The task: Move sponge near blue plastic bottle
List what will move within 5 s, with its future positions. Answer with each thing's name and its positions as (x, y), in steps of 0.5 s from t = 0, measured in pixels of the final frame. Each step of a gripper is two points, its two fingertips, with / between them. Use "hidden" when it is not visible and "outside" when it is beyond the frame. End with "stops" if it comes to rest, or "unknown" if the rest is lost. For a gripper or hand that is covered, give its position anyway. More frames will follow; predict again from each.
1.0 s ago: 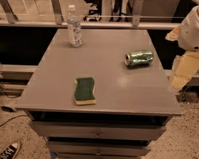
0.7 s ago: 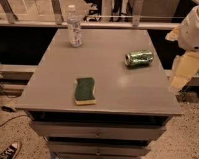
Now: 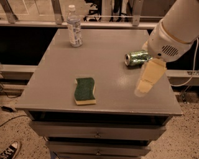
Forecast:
green and yellow sponge: (85, 91) (85, 91) (85, 91) (85, 91) (85, 91) (85, 91) (86, 85) (88, 74) (88, 71) (89, 59) (89, 48)
robot gripper with yellow fingers: (140, 94)/(144, 48) (118, 100)/(129, 56) (103, 102)/(117, 61) (84, 104)/(101, 68) (72, 106)/(89, 73) (71, 106)/(86, 77) (73, 97)/(87, 74) (76, 85)/(89, 66) (77, 81)/(90, 63) (78, 66)/(91, 53) (79, 54)/(91, 43)

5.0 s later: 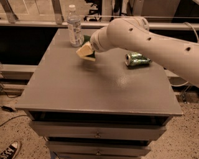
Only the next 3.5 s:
green and yellow sponge: (89, 48) (90, 43) (90, 42) (89, 42) (88, 43) (88, 44) (89, 46) (89, 46)
robot gripper with yellow fingers: (79, 54)/(91, 43) (80, 48)/(93, 39) (81, 45)/(93, 37) (79, 45)/(91, 38) (78, 45)/(90, 38) (75, 46)/(90, 36) (74, 48)/(92, 35) (75, 49)/(94, 35)

